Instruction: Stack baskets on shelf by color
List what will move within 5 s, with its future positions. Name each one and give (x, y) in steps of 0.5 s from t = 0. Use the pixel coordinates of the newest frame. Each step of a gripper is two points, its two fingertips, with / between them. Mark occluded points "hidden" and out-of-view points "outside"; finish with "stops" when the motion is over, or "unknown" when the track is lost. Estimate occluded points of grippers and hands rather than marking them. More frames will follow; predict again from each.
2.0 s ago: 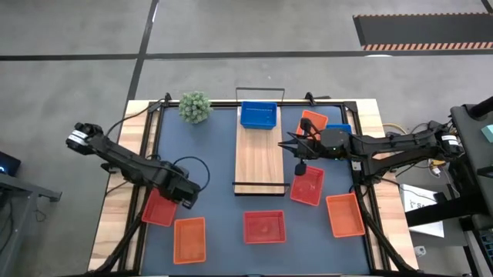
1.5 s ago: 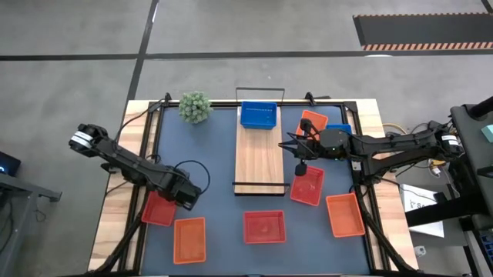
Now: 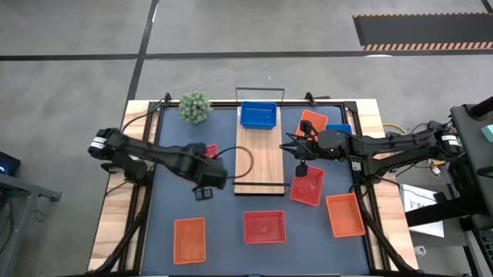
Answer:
red basket: (202, 159) (238, 149) (249, 154) (251, 155) (255, 155) (259, 155) (259, 155) (259, 155) (259, 155) (258, 154) (257, 152)
robot's left gripper: (207, 172)/(207, 172) (237, 157)/(237, 157) (248, 160)/(248, 161) (236, 154)/(235, 159) (219, 155)/(219, 156) (237, 160)/(237, 160) (237, 160)/(237, 160) (236, 159)/(236, 160) (232, 157)/(232, 158) (231, 154)/(231, 155) (228, 157)/(228, 157)
robot's right gripper: (279, 146)/(279, 146) (280, 147)/(280, 147) (280, 147)/(280, 147) (280, 148)/(280, 148) (280, 148)/(280, 148) (280, 148)/(280, 148) (282, 150)/(282, 150) (287, 160)/(287, 160) (287, 161)/(287, 161) (279, 157)/(279, 157) (281, 148)/(281, 148)

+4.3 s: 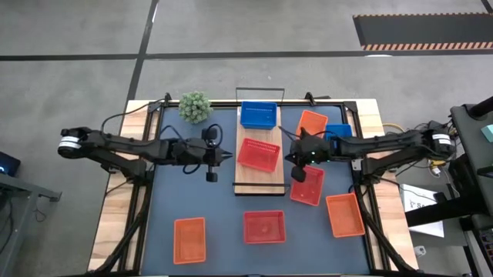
red basket: (259, 155) (257, 152) (257, 152) (257, 152) (257, 152) (257, 148) (258, 144) stops
robot's left gripper: (232, 154)/(232, 155) (231, 155)/(231, 155) (227, 161)/(227, 161) (237, 156)/(237, 156) (234, 149)/(234, 150) (240, 151)/(240, 151) (238, 143)/(238, 144) (238, 145)/(238, 146) (238, 148)/(238, 149) (239, 150)/(239, 150) (234, 151)/(234, 152)
robot's right gripper: (284, 158)/(284, 158) (277, 143)/(277, 143) (281, 159)/(281, 159) (277, 157)/(277, 157) (281, 153)/(281, 153) (274, 154)/(274, 154) (275, 148)/(275, 148) (278, 149)/(278, 149) (278, 143)/(278, 143) (276, 142)/(276, 142) (287, 146)/(287, 146)

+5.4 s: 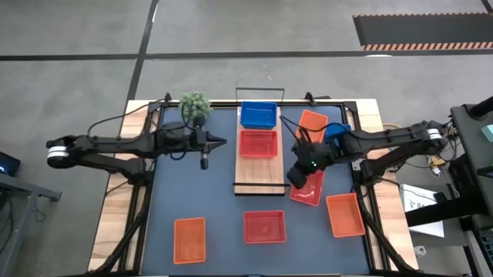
red basket: (307, 185) (307, 185) (307, 185) (307, 185) (307, 185) (311, 182) (312, 174) (303, 156) (277, 136) (256, 136) (257, 136)
robot's left gripper: (226, 141)/(226, 141) (217, 141)/(217, 142) stops
robot's right gripper: (291, 171)/(291, 171) (310, 198)/(312, 196) (300, 176)/(309, 173) (304, 175)/(313, 173) (291, 195)/(297, 192) (295, 195)/(302, 191) (301, 191)/(304, 189) (307, 181)/(307, 180) (293, 149)/(293, 149) (270, 142)/(270, 142) (272, 145)/(272, 145)

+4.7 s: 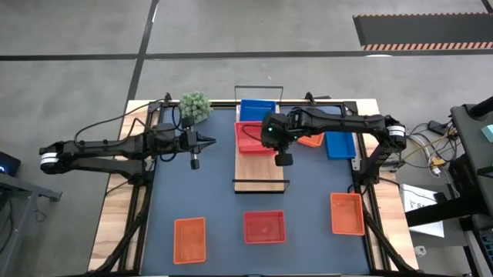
robot's left gripper: (215, 140)/(215, 141) (215, 140)/(215, 141) (215, 140)/(215, 141) (215, 141)/(215, 141) (224, 148)/(224, 148) (235, 147)/(235, 147) (236, 146)/(236, 147) (228, 144)/(228, 145) (215, 142)/(215, 142) (211, 140)/(211, 141) (211, 140)/(211, 140)
robot's right gripper: (270, 145)/(270, 145) (272, 146)/(272, 145) (271, 149)/(271, 145) (277, 155)/(278, 153) (287, 151)/(287, 151) (279, 146)/(279, 146) (277, 146)/(277, 146) (292, 134)/(292, 134) (298, 125)/(303, 123) (294, 128)/(302, 125) (294, 129)/(300, 127)

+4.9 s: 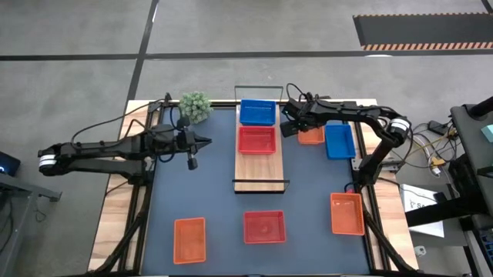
orange basket: (310, 127) (309, 124) (306, 127) (295, 155) (291, 162) (285, 164) (278, 165) (276, 170) (277, 172) (278, 172) (271, 174)
robot's right gripper: (294, 128)/(301, 126) (296, 127)/(296, 127) (300, 138)/(300, 138) (299, 172)/(299, 172) (296, 178)/(296, 178) (290, 175)/(290, 175) (283, 180)/(283, 180) (279, 184)/(279, 184) (275, 184)/(275, 178) (306, 165)/(306, 165) (290, 174)/(290, 174)

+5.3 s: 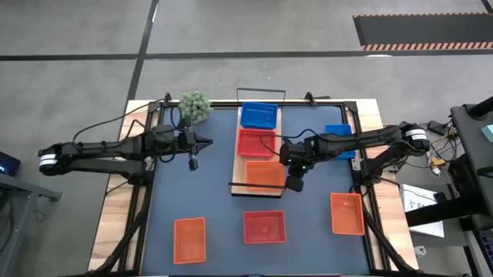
orange basket: (265, 175) (256, 176) (252, 175) stops
orange basket: (190, 240) (190, 240) (190, 240) (190, 240) (190, 240) (190, 240) (190, 240) (190, 240) (189, 238) (189, 226) (188, 215)
robot's left gripper: (212, 141)/(212, 142) (214, 163)/(214, 164) (222, 170)/(221, 170) (230, 173)/(230, 173) (230, 164)/(230, 164) (210, 180)/(210, 181) (190, 238)/(190, 239) (186, 258)/(186, 260) (189, 255)/(188, 265) (192, 260)/(191, 265) (178, 231)/(178, 231)
robot's right gripper: (288, 174)/(288, 174) (278, 174)/(278, 174) (273, 169)/(273, 169) (276, 170)/(276, 170) (278, 170)/(278, 170) (284, 153)/(284, 153) (280, 148)/(280, 148) (280, 149)/(280, 149) (279, 152)/(279, 152) stops

